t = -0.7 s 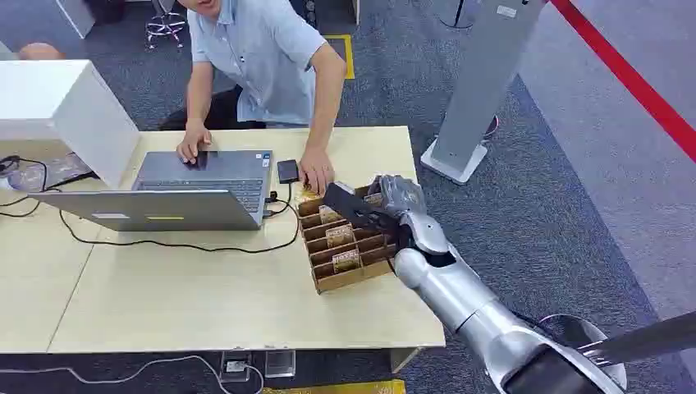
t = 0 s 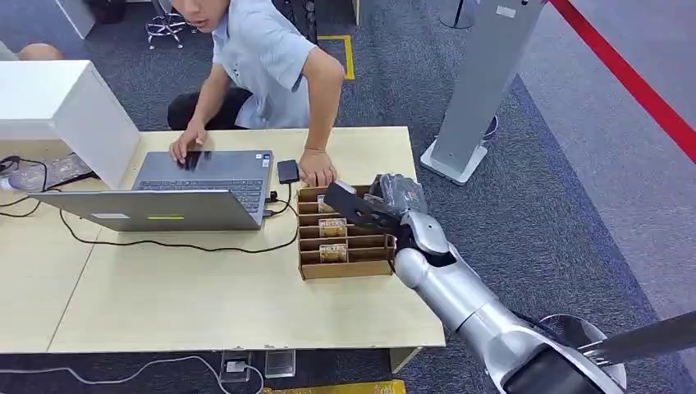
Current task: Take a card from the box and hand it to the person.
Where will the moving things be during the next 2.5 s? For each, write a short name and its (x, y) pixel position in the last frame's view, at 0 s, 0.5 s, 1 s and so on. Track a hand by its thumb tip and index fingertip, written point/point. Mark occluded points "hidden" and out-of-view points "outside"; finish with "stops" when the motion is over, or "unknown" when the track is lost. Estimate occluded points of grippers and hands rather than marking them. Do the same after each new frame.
small printed card: (376, 202) hidden hidden hidden hidden (334, 143)
human hand on the right: (302, 178)/(312, 187) (303, 184)/(312, 191) (303, 189)/(312, 196) (305, 190)/(315, 197) (309, 184)/(323, 194) (312, 178)/(329, 192)
five-fingered robot hand: (375, 205)/(372, 193) (373, 183)/(369, 170) (371, 161)/(366, 148) (368, 149)/(364, 131) (364, 153)/(364, 121) (360, 156)/(364, 113)

